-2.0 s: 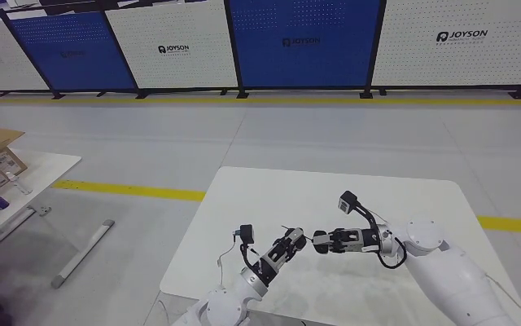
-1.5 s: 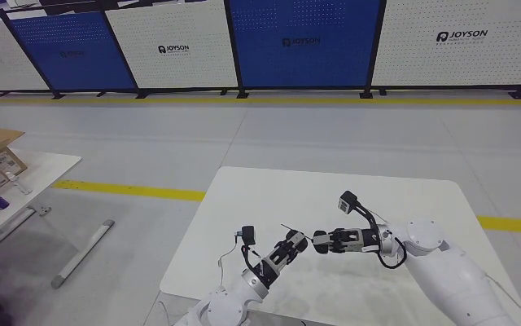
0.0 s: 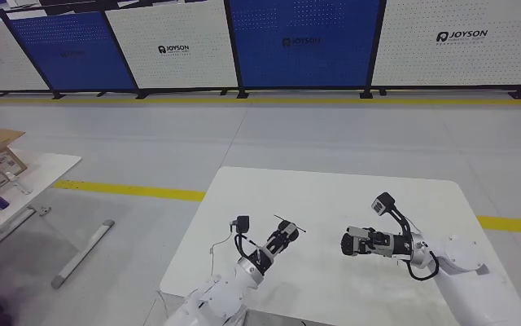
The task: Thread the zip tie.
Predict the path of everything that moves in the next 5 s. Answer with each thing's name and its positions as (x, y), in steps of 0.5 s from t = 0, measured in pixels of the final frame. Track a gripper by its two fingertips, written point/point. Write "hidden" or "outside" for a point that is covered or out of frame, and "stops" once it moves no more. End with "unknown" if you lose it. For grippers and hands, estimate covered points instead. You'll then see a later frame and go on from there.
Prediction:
black zip tie: (290, 223) (283, 216) (276, 208) (282, 219) (288, 230) (293, 231) (297, 228) (299, 230) (301, 233) (300, 229) (295, 221)
robot's left gripper: (295, 223)/(295, 223) (286, 228)/(287, 228) (281, 206)/(280, 206) (281, 207)/(280, 206) (294, 234)/(294, 234) (294, 234)/(295, 234) (301, 230)/(301, 230) (304, 232)/(304, 232) (307, 239)/(307, 239) (305, 222)/(305, 222) (301, 221)/(301, 221)

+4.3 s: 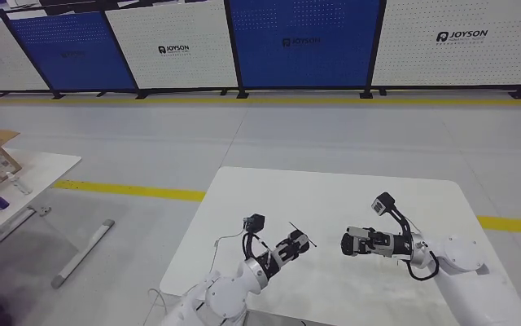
black zip tie: (303, 234) (297, 223) (294, 221) (296, 227) stops
robot's left gripper: (307, 234)/(308, 234) (304, 223)/(304, 223) (300, 222)/(300, 222) (302, 230)/(302, 230) stops
robot's right gripper: (349, 230)/(340, 244) (349, 230)/(340, 244) (349, 230)/(340, 244) (349, 230)/(340, 244) (348, 230)/(340, 244) (348, 241)/(365, 249) (350, 236)/(369, 244) (370, 228)/(406, 241) (384, 220)/(425, 238) (383, 222)/(427, 236) (377, 234)/(421, 246)

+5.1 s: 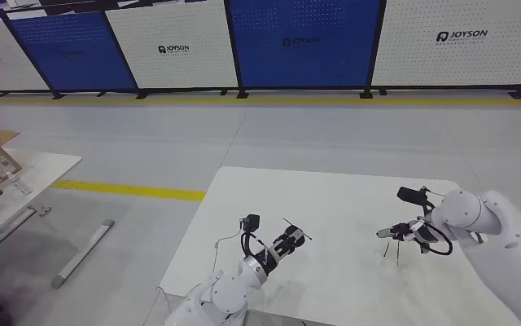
robot's right gripper: (377, 234)/(421, 246) (375, 236)/(419, 245) (379, 239)/(416, 247) (387, 242)/(410, 248) (390, 245)/(406, 249) (390, 245)/(408, 249) (393, 247)/(402, 249) (396, 244)/(397, 244) (395, 241)/(396, 241) stops

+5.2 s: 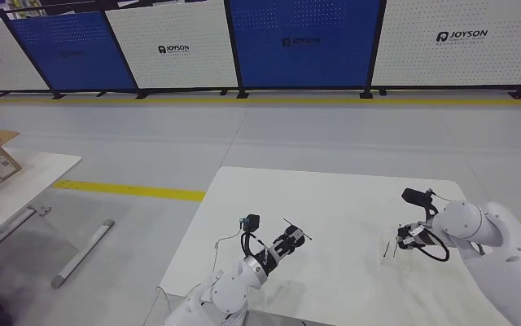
black zip tie: (397, 241) (395, 235) (393, 228) (381, 230) (381, 230) (379, 220) (379, 218) (379, 218) (379, 218) (379, 216) (373, 222)
robot's right gripper: (396, 239)/(397, 239) (393, 227)/(393, 227) (392, 227)/(392, 227) (380, 228)/(380, 228) (380, 228)/(380, 228) (377, 218)/(378, 218) (377, 216)/(377, 216) (377, 216)/(377, 216) (377, 216)/(377, 216) (378, 214)/(378, 214) (362, 224)/(362, 224)

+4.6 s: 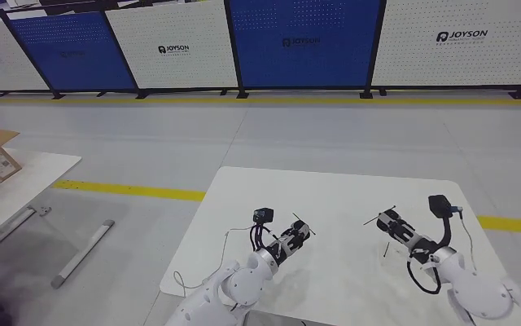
black zip tie: (379, 215) (372, 224) (364, 233) (359, 238) (356, 238) (353, 238) (346, 239) (341, 238) (333, 237) (339, 236) (339, 236)
robot's right gripper: (378, 214)/(378, 214) (362, 224)/(362, 224) (369, 229)/(369, 229) (358, 237)/(358, 237) (358, 237)/(358, 237) (351, 236)/(351, 236) (340, 236)/(340, 236) (340, 236)/(340, 236) (332, 235)/(333, 235) (338, 234)/(338, 234) (338, 234)/(338, 234)

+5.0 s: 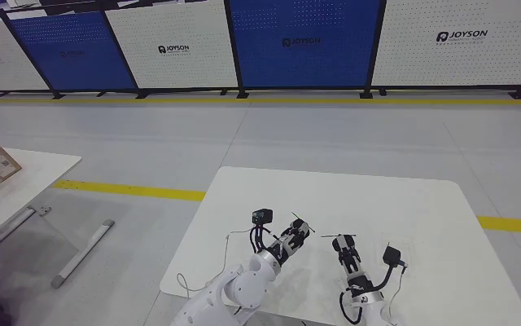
black zip tie: (339, 236) (337, 234) (335, 232) (335, 232) (335, 231) (335, 231) (332, 231) (332, 230) stops
robot's right gripper: (338, 234)/(338, 234) (335, 228)/(335, 228) (336, 230)/(336, 230) (334, 230)/(334, 230) (332, 229)/(332, 229) (334, 229)/(334, 229) (331, 229)/(331, 229) stops

